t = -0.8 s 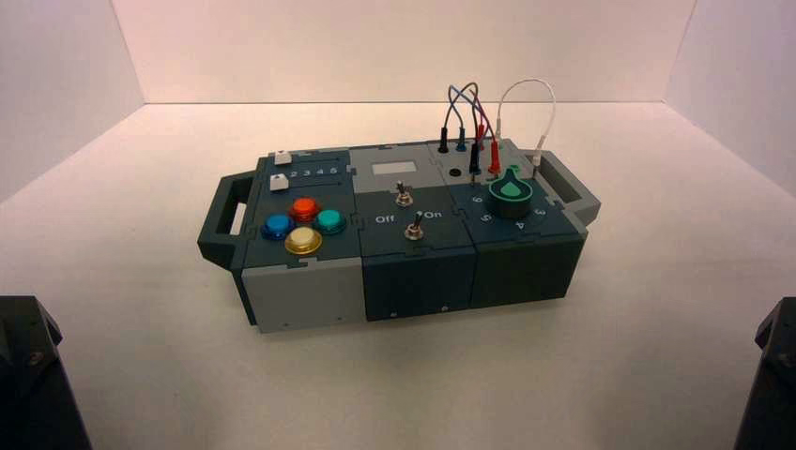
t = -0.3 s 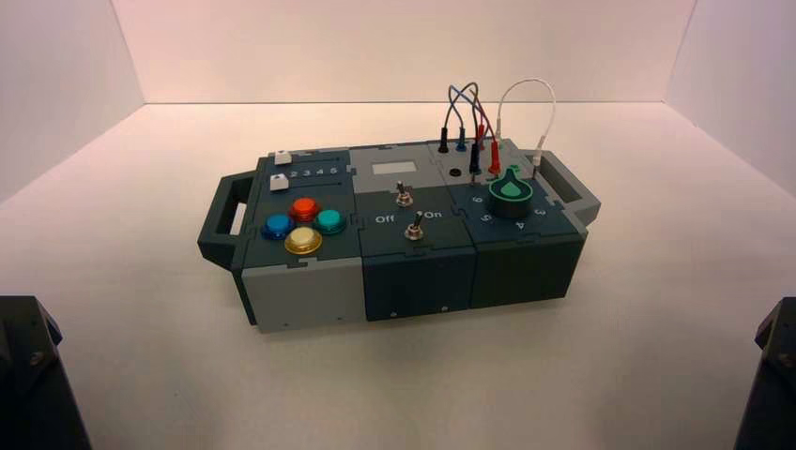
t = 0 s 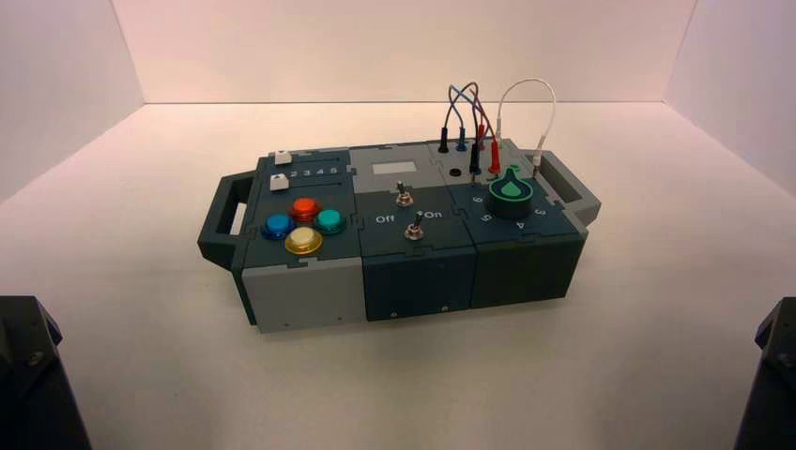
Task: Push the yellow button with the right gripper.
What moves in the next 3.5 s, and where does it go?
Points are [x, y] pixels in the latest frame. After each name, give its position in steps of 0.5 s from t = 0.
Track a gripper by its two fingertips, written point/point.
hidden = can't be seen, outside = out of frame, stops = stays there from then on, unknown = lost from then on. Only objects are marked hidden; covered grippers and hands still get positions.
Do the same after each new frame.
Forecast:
left gripper: outside outside [169, 34]/[177, 25] [160, 46]/[168, 38] [151, 59]/[160, 51] [144, 68]/[153, 60] [141, 62]/[150, 53] [139, 58]/[149, 50]
right gripper: outside outside [519, 42]/[524, 50] [441, 100]/[447, 105] [364, 158]/[370, 161] [301, 207]/[307, 208] [296, 225]/[303, 225] [294, 235]/[300, 235]

